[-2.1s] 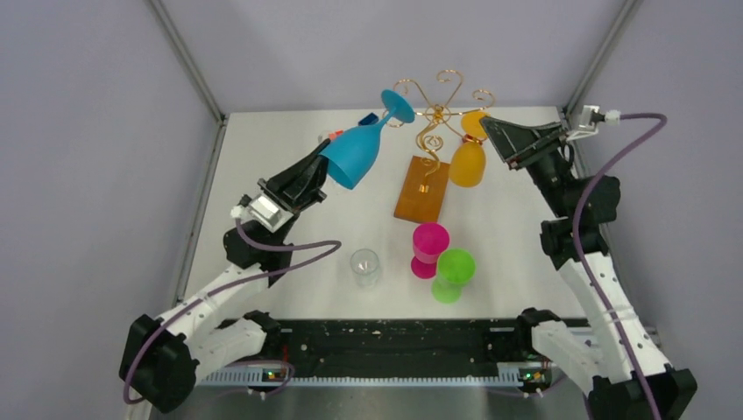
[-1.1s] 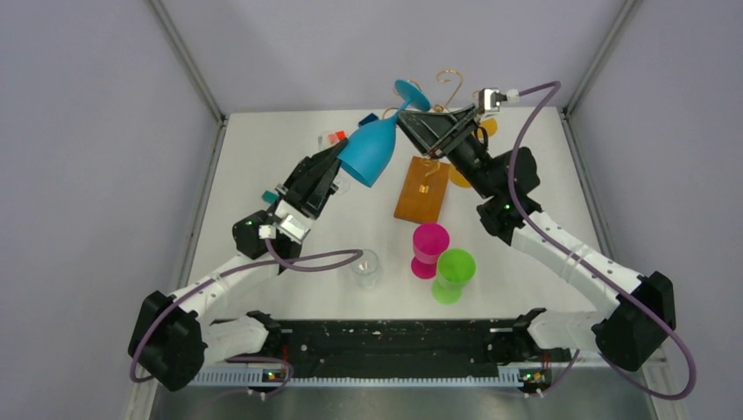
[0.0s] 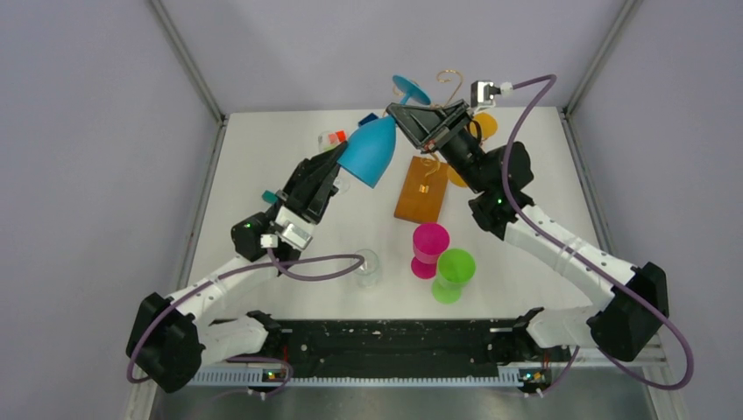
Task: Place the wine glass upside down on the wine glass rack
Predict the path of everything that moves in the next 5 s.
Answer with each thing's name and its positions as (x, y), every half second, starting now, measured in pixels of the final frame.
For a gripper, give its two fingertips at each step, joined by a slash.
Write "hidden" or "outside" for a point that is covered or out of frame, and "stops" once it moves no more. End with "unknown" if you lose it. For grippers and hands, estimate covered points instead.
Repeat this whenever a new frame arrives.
blue wine glass: (380, 137) (380, 132) (400, 136) (424, 140) (437, 150) (444, 163) (450, 176) (445, 172) (441, 169) (435, 167) (431, 167)
robot's left gripper: (350, 145)/(350, 145) (354, 145)/(354, 145) (355, 144)/(357, 146) (351, 161)/(383, 200) (325, 163)/(360, 195) (323, 165)/(356, 188) stops
robot's right gripper: (388, 106)/(388, 107) (386, 102)/(386, 102) (385, 99)/(384, 99) (407, 104)/(408, 103) (452, 138)/(453, 137) (448, 152)/(450, 152) (449, 151)/(450, 151) (446, 148)/(448, 148) (440, 146)/(442, 145) (434, 142)/(435, 142) (425, 144)/(426, 143)

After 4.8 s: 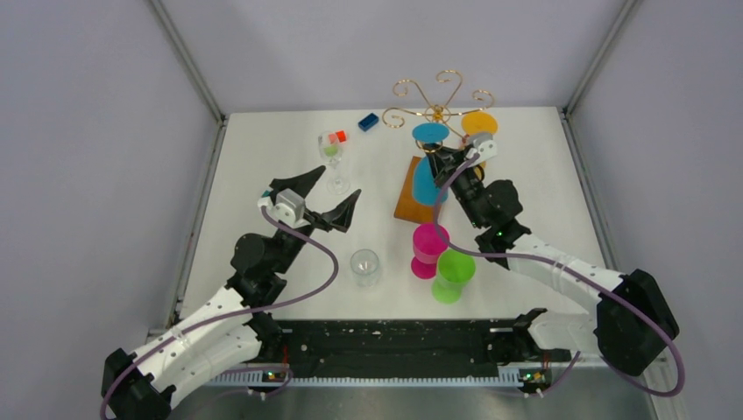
robot's left gripper: (325, 167)/(359, 188) (326, 167)/(359, 188) (330, 168)/(362, 190) (330, 168)/(363, 190) (331, 168)/(364, 191) (325, 168)/(359, 185) (317, 175)/(351, 181) (330, 185)/(359, 189) (370, 206)/(390, 217) (395, 227)/(413, 234) (405, 231)/(424, 238)
robot's right gripper: (428, 142)/(430, 142) (424, 145)/(425, 144) (428, 149)/(429, 148) (431, 149)/(432, 148) (430, 153)/(440, 149) (423, 161)/(440, 152) (438, 171)/(457, 160) (445, 176)/(465, 166) (461, 171)/(482, 167) (465, 172)/(487, 169) (468, 173)/(490, 171)

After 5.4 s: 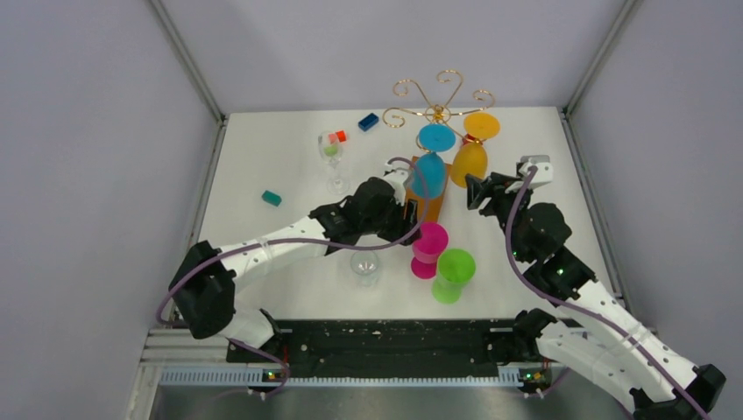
pink wine glass: (430, 248) (421, 247) (411, 243) (393, 231) (378, 218) (382, 200) (386, 181) (390, 162) (395, 163) (390, 166) (384, 167)
robot's left gripper: (404, 229)/(420, 235) (400, 230)/(406, 232) (400, 225)/(400, 226) (383, 220)/(384, 221) (347, 198)/(348, 198) (331, 161)/(333, 162) (352, 156)/(353, 156) (359, 159)/(360, 160) (367, 164)/(369, 165) (365, 169)/(366, 170) (358, 172)/(359, 173)
robot's right gripper: (470, 173)/(492, 172) (470, 173)/(493, 172) (471, 173)/(493, 171) (475, 171)/(497, 170) (478, 166)/(500, 166) (483, 149)/(499, 148) (434, 136)/(441, 136) (419, 132)/(419, 133) (412, 131)/(411, 133) (416, 131)/(416, 131) (416, 130)/(417, 130)

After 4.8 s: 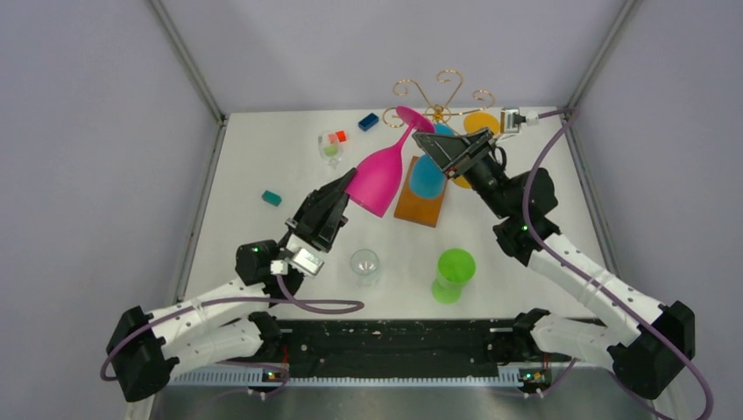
pink wine glass: (384, 167) (386, 170) (391, 181) (387, 194) (384, 202) (379, 200) (366, 177) (373, 182) (380, 189) stops
green wine glass: (454, 275) (454, 275) (454, 275) (454, 275) (454, 275) (454, 275) (454, 275) (454, 275) (454, 275) (452, 270) (441, 244)
robot's left gripper: (358, 172)/(359, 172) (356, 171)/(358, 172) (366, 177)/(367, 178) (348, 168)/(377, 197) (340, 169)/(342, 171) (333, 158)/(338, 160) (330, 170)/(342, 175) (337, 173)/(354, 180) (343, 174)/(359, 182) (350, 174)/(367, 182) (351, 173)/(368, 182)
robot's right gripper: (416, 131)/(417, 131) (417, 134)/(422, 132) (426, 137)/(433, 131) (434, 131)/(434, 131) (441, 128)/(441, 127) (447, 133)/(447, 133) (475, 157)/(481, 155) (464, 210)/(479, 211) (458, 244)/(476, 246) (462, 255)/(468, 255) (469, 250)/(470, 250)

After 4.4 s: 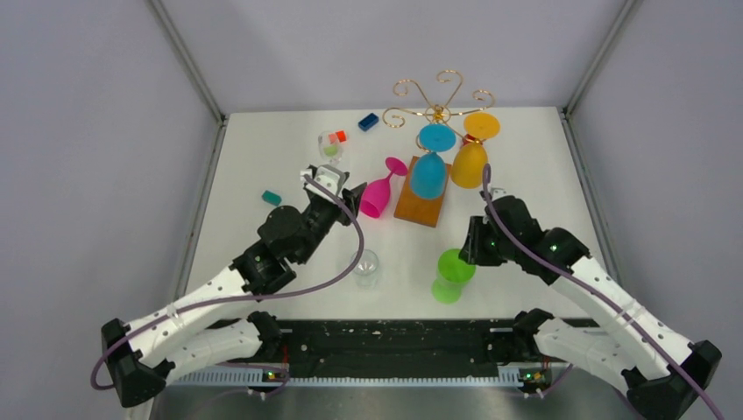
green wine glass: (454, 275) (443, 249) (433, 224) (418, 174) (400, 148) (396, 152) (396, 162) (392, 169) (390, 172) (377, 167) (361, 161)
robot's left gripper: (349, 174)/(365, 182) (351, 173)/(368, 182) (351, 170)/(362, 176) (334, 153)/(341, 158) (362, 142)/(366, 148) (354, 138)/(354, 150) (366, 139)/(367, 149) (365, 139)/(366, 149) (364, 142)/(364, 145) (363, 143)/(363, 144) (349, 140)/(349, 141)
robot's right gripper: (461, 254)/(470, 255) (468, 254)/(469, 254) (464, 213)/(465, 213) (454, 164)/(454, 164) (438, 143)/(438, 142) (447, 154)/(448, 153) (441, 166)/(442, 165) (434, 173)/(435, 172) (431, 176)/(432, 176) (427, 178)/(428, 178) (417, 189)/(443, 165)

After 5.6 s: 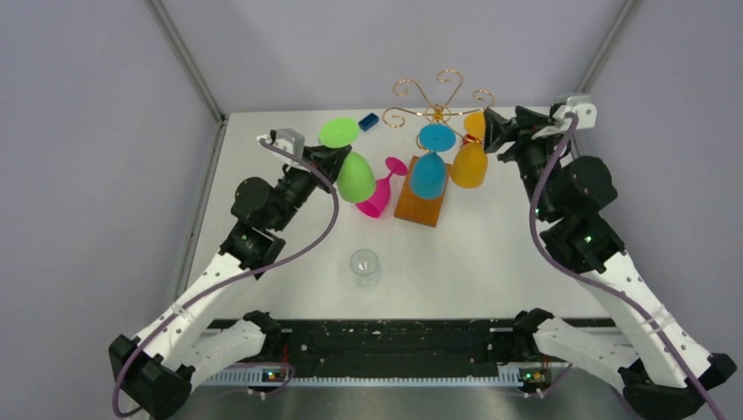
green wine glass: (348, 161) (375, 157) (393, 157) (399, 149) (405, 141) (404, 139) stops
robot's left gripper: (347, 144)/(347, 144) (382, 150)/(383, 150) (397, 137)/(397, 138) (405, 132)/(406, 133) (409, 127)/(409, 128) (404, 120)/(404, 121) stops
robot's right gripper: (488, 109)/(516, 107) (509, 132)/(534, 134) (514, 137)/(538, 139) (514, 140)/(538, 142) (512, 143)/(537, 144) (510, 143)/(534, 144) (461, 126)/(482, 121) (434, 113)/(454, 107) (431, 110)/(446, 104) (430, 106)/(440, 102) (433, 105)/(433, 104)

